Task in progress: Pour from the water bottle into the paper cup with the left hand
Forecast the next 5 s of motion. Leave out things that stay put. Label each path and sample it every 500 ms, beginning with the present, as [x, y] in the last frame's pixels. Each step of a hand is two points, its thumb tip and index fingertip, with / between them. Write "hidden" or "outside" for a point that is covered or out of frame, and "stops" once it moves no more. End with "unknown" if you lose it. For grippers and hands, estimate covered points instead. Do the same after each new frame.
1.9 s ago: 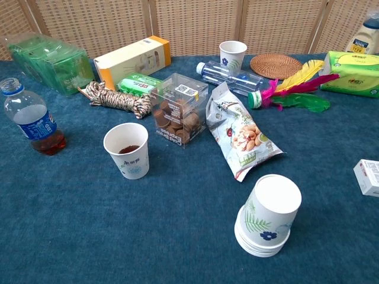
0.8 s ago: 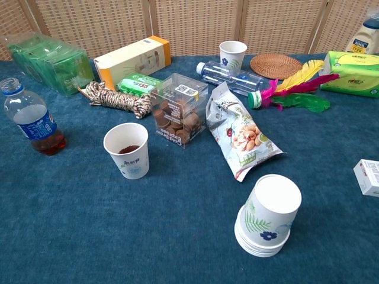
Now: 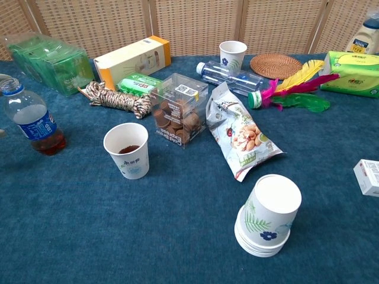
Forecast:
clear cola bottle with blue label: [34, 118] [34, 118] [34, 118] [37, 118] [35, 117] [30, 111] [27, 103] [42, 99] [58, 98] [72, 103] [82, 103]
silver five-fingered robot hand: [4, 133]/[11, 78] [25, 135]/[32, 83] [35, 137]/[42, 86] [41, 135]/[47, 85] [41, 127]/[50, 95] [37, 120]/[47, 94] [34, 115]/[50, 89] [47, 115]/[68, 90] [63, 115]/[87, 92] [77, 121]/[104, 99] [83, 122]/[113, 102]

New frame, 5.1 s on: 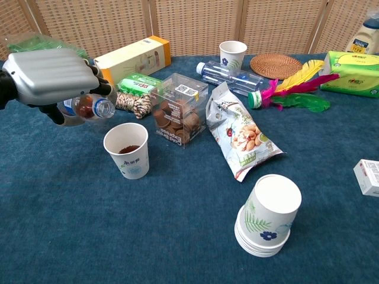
clear cola bottle with blue label: [83, 102] [99, 105] [106, 104] [109, 101] [110, 96] [111, 95] [109, 95] [106, 95] [94, 96] [64, 87] [22, 81]
silver five-fingered robot hand: [84, 121]/[114, 102] [97, 122]/[127, 105] [103, 118]/[134, 105] [105, 115]/[136, 103] [103, 108]/[138, 97] [103, 105]/[139, 97] [101, 104]/[138, 98] [99, 107]/[135, 96] [91, 112]/[124, 94] [68, 105]/[92, 80] [30, 95]/[43, 67]

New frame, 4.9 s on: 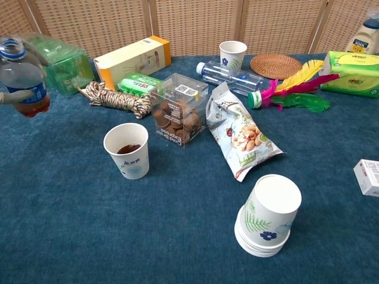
clear cola bottle with blue label: [23, 78] [15, 94] [13, 107] [17, 113] [19, 116] stops
silver five-fingered robot hand: [32, 93]/[47, 64] [20, 103]/[30, 76] [16, 112]/[23, 87] [20, 119]/[28, 92] [21, 122]/[27, 86] [19, 125]/[24, 84] [12, 127]/[16, 84] outside outside outside outside

